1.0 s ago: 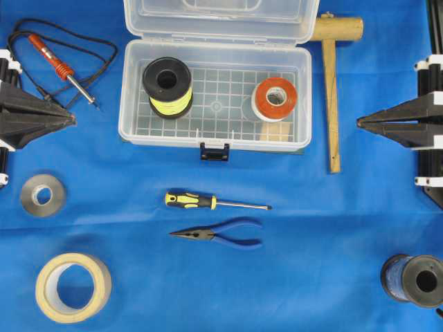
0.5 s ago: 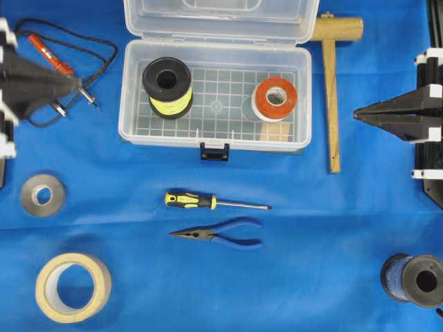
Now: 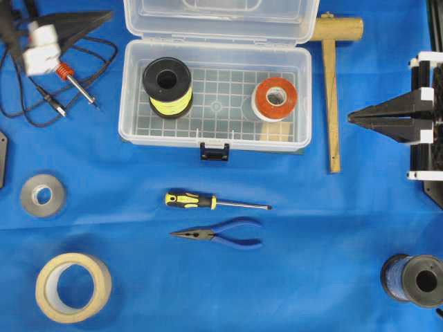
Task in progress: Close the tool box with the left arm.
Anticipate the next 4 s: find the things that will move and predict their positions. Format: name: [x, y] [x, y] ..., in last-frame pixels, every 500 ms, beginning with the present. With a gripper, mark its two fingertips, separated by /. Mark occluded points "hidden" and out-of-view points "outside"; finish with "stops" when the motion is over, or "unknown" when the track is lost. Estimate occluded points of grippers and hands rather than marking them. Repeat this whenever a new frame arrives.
clear plastic tool box: [217, 72] [217, 72] [217, 72] [218, 72] [219, 76] [217, 89] stops
robot's left gripper: outside/[116, 12] outside outside outside [187, 9]/[192, 65] [173, 120]/[157, 177] [138, 94]/[125, 162] [68, 95]/[61, 159] [61, 116]/[55, 169]
robot's right gripper: [382, 105]/[382, 96] [376, 109]/[376, 100] [374, 110]/[374, 101] [372, 110]/[372, 101] stops

